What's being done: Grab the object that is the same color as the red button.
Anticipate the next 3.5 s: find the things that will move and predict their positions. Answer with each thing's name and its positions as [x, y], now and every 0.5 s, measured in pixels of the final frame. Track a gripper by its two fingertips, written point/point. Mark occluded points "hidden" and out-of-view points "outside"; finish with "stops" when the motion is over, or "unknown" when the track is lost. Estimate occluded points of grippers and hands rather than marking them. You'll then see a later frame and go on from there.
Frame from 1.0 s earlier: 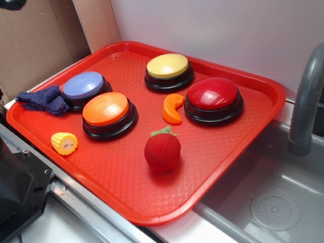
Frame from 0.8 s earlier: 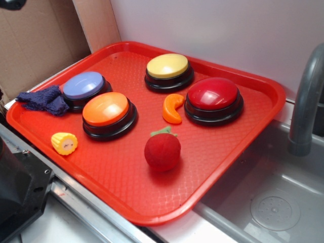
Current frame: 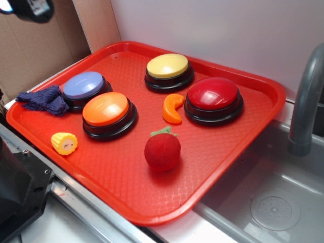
red plush tomato: [163, 150] [163, 150] [163, 150] [163, 151] [163, 151] [159, 145] [147, 112] [127, 55]
robot's right gripper: [16, 14]/[44, 19] [73, 42]/[113, 45] [102, 100]/[150, 96] [127, 137]/[173, 127] [147, 159]/[192, 151] [152, 163]/[188, 157] [147, 123]/[175, 124] [126, 51]/[152, 54]

